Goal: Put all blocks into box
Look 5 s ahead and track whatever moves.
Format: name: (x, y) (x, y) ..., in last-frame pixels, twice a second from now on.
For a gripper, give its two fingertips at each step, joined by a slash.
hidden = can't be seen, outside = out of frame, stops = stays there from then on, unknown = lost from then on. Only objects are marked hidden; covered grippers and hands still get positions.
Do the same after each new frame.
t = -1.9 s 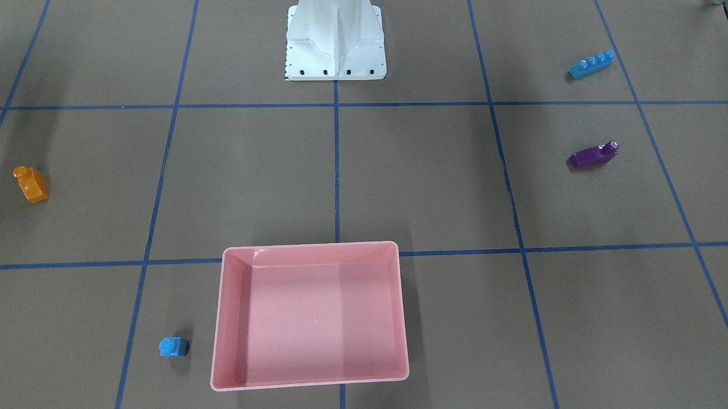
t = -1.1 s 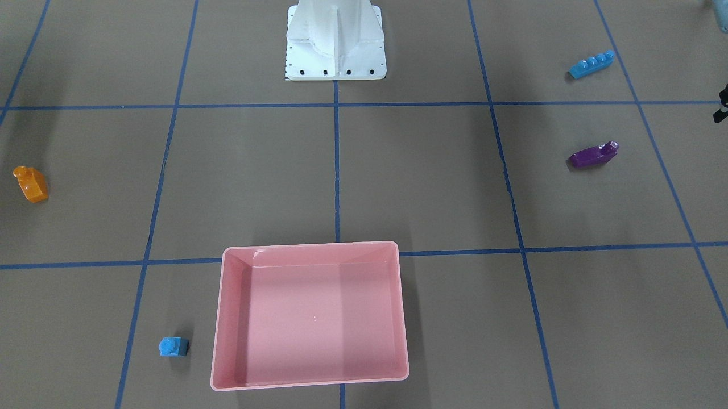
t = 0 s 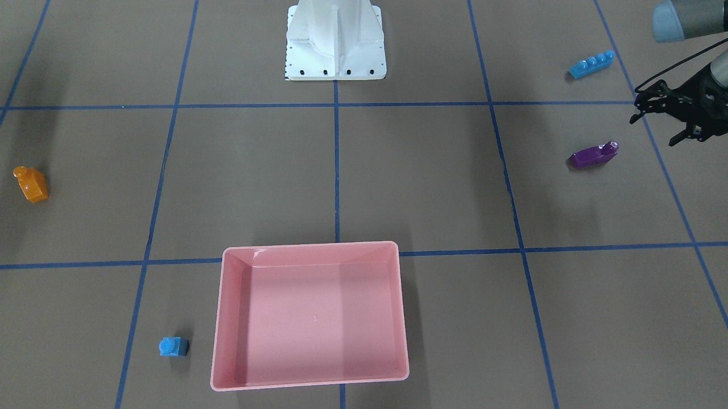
long blue block: (591, 65) (591, 65) (591, 65) (591, 65) (591, 65) (574, 77) (557, 89) (521, 136) (460, 194) (401, 251) (370, 298)
robot's left gripper: (670, 143)/(633, 123) (626, 119)/(598, 97) (607, 92)/(581, 70) (603, 82)/(580, 60) (601, 78)/(582, 59) (588, 71)/(580, 63) (557, 101)/(547, 94) (523, 149)/(509, 142) (468, 191)/(453, 184) (401, 258)/(382, 252) (366, 313)/(347, 309)
robot's right gripper: outside outside (0, 154)/outside (2, 154)/outside (3, 155)/outside (6, 161)/outside (14, 194)/outside (44, 194)/(3, 203) (50, 186)/(8, 198) (49, 182)/(12, 192) (47, 179)/(23, 186)

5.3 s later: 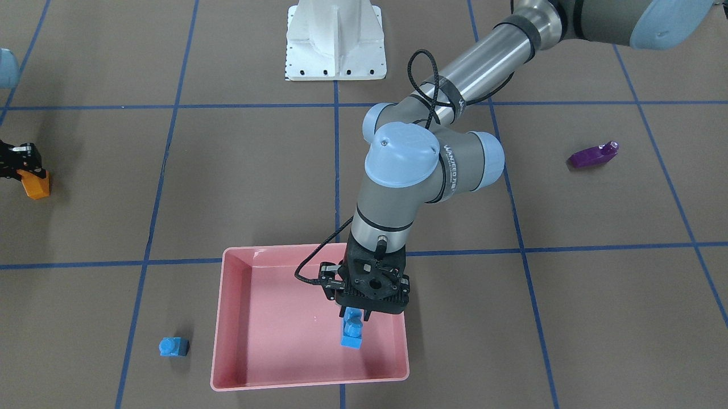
long blue block: (353, 325) (346, 326) (339, 327) stops
orange block: (34, 183) (96, 235) (158, 286) (221, 332) (274, 339) stops
purple block: (594, 155) (594, 155) (594, 155) (594, 155) hidden (594, 155) (590, 152) (581, 152) (536, 168) (487, 190) (436, 224)
robot's left gripper: (364, 317)/(344, 313) (396, 298)/(347, 288) (483, 255)/(439, 238) (554, 211)/(516, 191) (612, 182)/(580, 159) (614, 165)/(588, 141) (606, 165)/(582, 141) (591, 156)/(582, 147) (558, 167)/(546, 157) (499, 194)/(484, 184) (453, 214)/(436, 204)
robot's right gripper: (47, 177)/(32, 182) (61, 195)/(47, 199) (129, 264)/(113, 263) (241, 327)/(225, 320) (302, 332)/(286, 323) (323, 333)/(283, 311) (303, 348)/(258, 324) (236, 361)/(191, 340) (177, 357)/(132, 342) (181, 353)/(138, 341) (192, 357)/(150, 346)

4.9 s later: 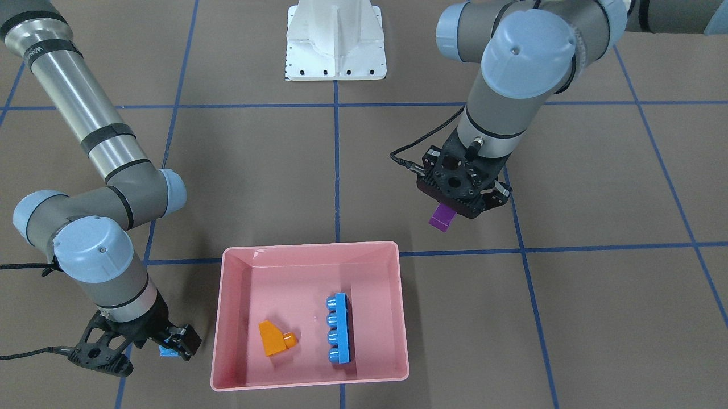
purple block: (447, 210) (408, 260) (369, 309) (368, 311) stops
small blue block: (173, 347) (172, 347) (172, 348) (210, 355) (249, 362) (282, 368) stops
robot's left gripper: (461, 210)/(444, 200) (425, 249)/(407, 240) (385, 300)/(367, 294) (382, 307)/(341, 293) (385, 290)/(337, 272) (421, 281)/(373, 265) (491, 247)/(444, 233) (566, 206)/(521, 194) (607, 178)/(561, 168) (616, 164)/(571, 156) (628, 158)/(582, 152)
robot's right gripper: (190, 356)/(147, 345) (195, 358)/(155, 347) (185, 357)/(169, 353) (170, 378)/(152, 374) (222, 373)/(203, 367) (270, 331)/(228, 321) (200, 286)/(157, 279) (81, 221)/(38, 221) outside outside outside

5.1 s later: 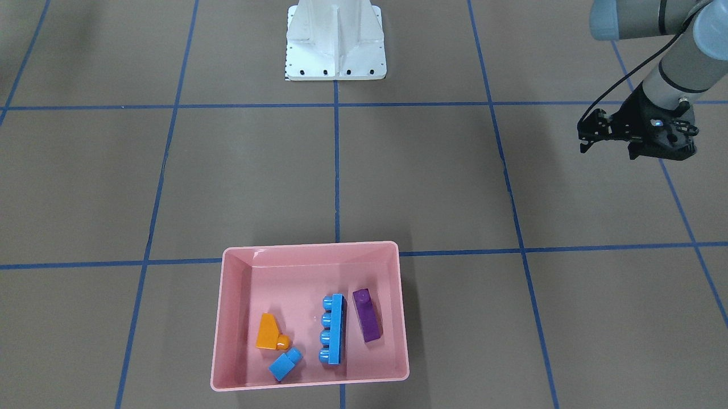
green block: hidden hidden hidden hidden (72, 245) (137, 265) (229, 292) (308, 315) stops
robot's left gripper: (629, 157)/(583, 151) (628, 155)/(582, 148) (628, 155)/(582, 148) (628, 154)/(582, 147) (628, 154)/(582, 147) (629, 154)/(583, 147) (629, 154)/(583, 147) (634, 153)/(588, 146) (665, 149)/(618, 140) (706, 145)/(659, 135) outside/(688, 131)
robot's right gripper: outside outside outside outside (30, 226)/(12, 227) (216, 280)/(198, 279) (310, 298)/(282, 295) (274, 278)/(228, 273) (145, 229)/(98, 226) (2, 181)/outside outside

